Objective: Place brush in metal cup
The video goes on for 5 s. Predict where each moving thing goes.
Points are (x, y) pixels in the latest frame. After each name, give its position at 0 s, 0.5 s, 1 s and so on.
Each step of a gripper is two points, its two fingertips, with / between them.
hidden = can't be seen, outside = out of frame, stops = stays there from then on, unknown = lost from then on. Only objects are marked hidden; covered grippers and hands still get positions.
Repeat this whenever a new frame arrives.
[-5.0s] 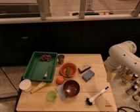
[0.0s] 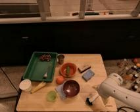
robot's right gripper: (105, 103)/(94, 88) (105, 104)/(94, 89) (106, 104)/(94, 90) (106, 105)/(94, 91) (107, 105)/(94, 91) (107, 105)/(94, 91) (107, 104)/(94, 91) (107, 104)/(94, 91) (107, 104)/(94, 91) stops

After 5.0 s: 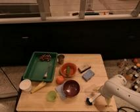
white dish brush with dark bristles: (97, 96) (98, 97) (98, 97) (99, 98) (100, 98) (101, 99) (101, 99) (102, 100) (103, 100) (104, 101) (104, 101)
robot's right gripper: (108, 103)/(95, 91) (109, 103)/(95, 91) (109, 103)/(95, 91) (109, 103)/(95, 91) (110, 103)/(96, 91) (110, 103)/(96, 92) (107, 101)/(99, 95) (104, 95)/(103, 94) (102, 92)/(101, 92) (102, 91)/(101, 91) (101, 90)/(100, 90)

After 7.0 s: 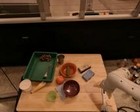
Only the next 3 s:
white dish brush with dark bristles: (104, 101) (104, 101) (104, 101) (101, 99) (98, 96) (99, 95) (100, 95)
robot's right gripper: (109, 98)/(95, 86) (108, 99)/(95, 88) (105, 99)/(97, 92) (102, 96)/(101, 95) (102, 95)/(101, 95) (103, 94)/(102, 93) (104, 93)/(103, 92)

